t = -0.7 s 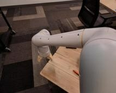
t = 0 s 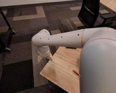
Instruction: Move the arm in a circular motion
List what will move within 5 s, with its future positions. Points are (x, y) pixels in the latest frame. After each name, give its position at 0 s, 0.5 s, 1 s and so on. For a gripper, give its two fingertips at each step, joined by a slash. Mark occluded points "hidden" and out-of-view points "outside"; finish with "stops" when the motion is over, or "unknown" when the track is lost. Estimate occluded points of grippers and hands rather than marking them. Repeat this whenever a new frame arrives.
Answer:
robot's right gripper: (40, 61)/(51, 60) (40, 61)/(51, 60) (40, 61)/(51, 60) (40, 61)/(51, 60) (40, 61)/(51, 60) (40, 61)/(51, 60) (40, 61)/(51, 60) (40, 61)/(51, 60) (41, 59)/(52, 58) (45, 53)/(55, 52) (50, 45)/(59, 44)

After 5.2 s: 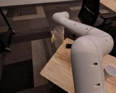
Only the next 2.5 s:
robot's right gripper: (53, 42)/(63, 41) (68, 35)/(79, 36) (88, 41)/(101, 44) (93, 59)/(109, 64) (71, 74)/(85, 70) (50, 65)/(59, 57)

